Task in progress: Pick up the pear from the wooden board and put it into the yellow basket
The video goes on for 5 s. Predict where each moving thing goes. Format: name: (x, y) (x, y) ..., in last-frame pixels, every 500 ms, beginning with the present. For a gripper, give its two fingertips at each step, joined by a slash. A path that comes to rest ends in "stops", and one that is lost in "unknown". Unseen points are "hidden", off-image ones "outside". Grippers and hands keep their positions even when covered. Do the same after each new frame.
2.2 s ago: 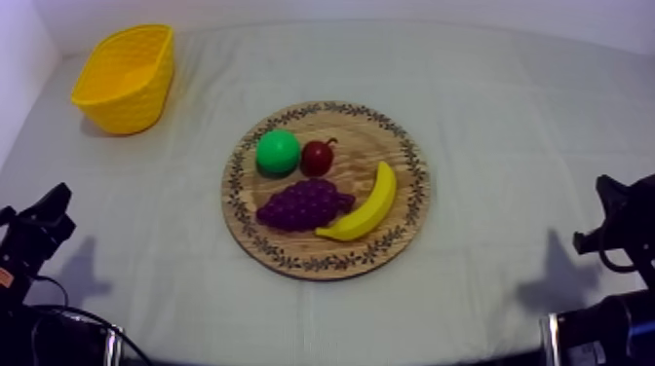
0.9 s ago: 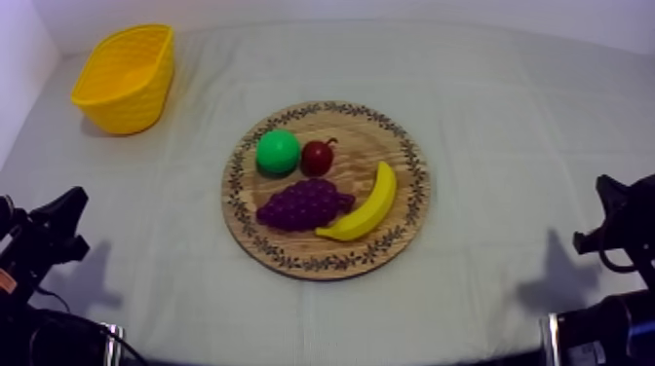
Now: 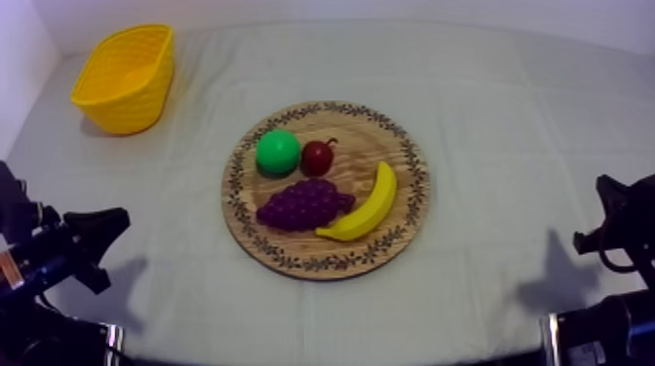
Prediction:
robot's left gripper: (131, 218)/(131, 218) (127, 187)/(127, 187) (149, 147)/(149, 147) (190, 133)/(190, 133) (236, 128)/(237, 128) (242, 115)/(255, 118) (218, 110)/(278, 122) (220, 114)/(290, 127) (234, 125)/(295, 135) (244, 139)/(302, 150) (250, 151)/(298, 161)

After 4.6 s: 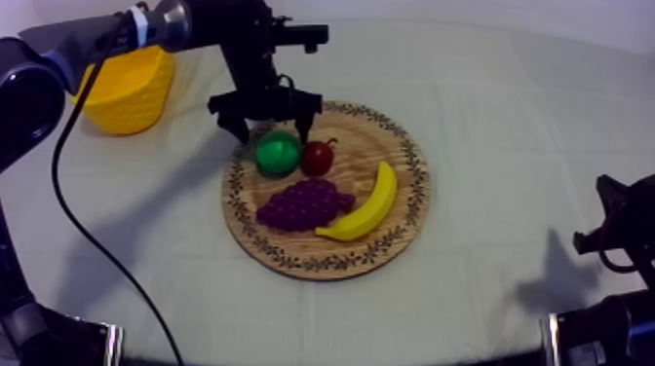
green round toy fruit: (277, 151) (271, 153) (271, 153) (268, 122) (257, 62) (229, 28) (164, 4) (99, 0) (88, 12) (90, 26) (101, 41)
robot's left gripper: (245, 141)/(302, 152) (252, 152)/(295, 162) (255, 154)/(294, 163) (250, 124)/(291, 133) (236, 71)/(282, 76) (214, 41)/(260, 42) (150, 17)/(190, 10) (83, 7)/outside (57, 20)/(90, 6) (67, 34)/(99, 22) (93, 51)/(124, 42)

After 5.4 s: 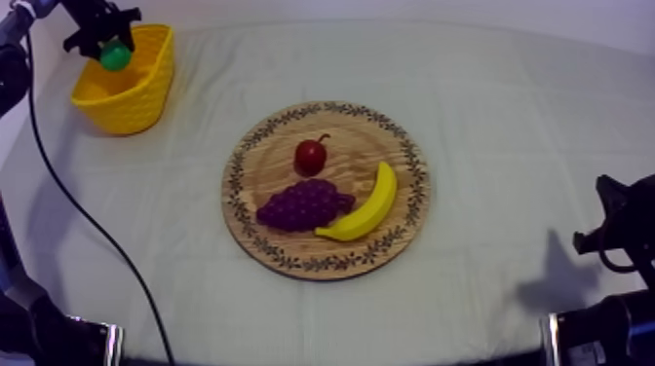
green round toy fruit: (115, 54) (131, 70) (139, 76) (137, 79) stops
robot's left gripper: (105, 64)/(135, 56) (104, 73)/(143, 60) (94, 72)/(140, 57) (81, 52)/(130, 36) (60, 45)/(111, 26) (50, 58)/(87, 45) (52, 94)/(68, 89) (58, 126)/(59, 126) (48, 145)/(48, 144) (45, 166)/(45, 166) (63, 203)/(63, 203)

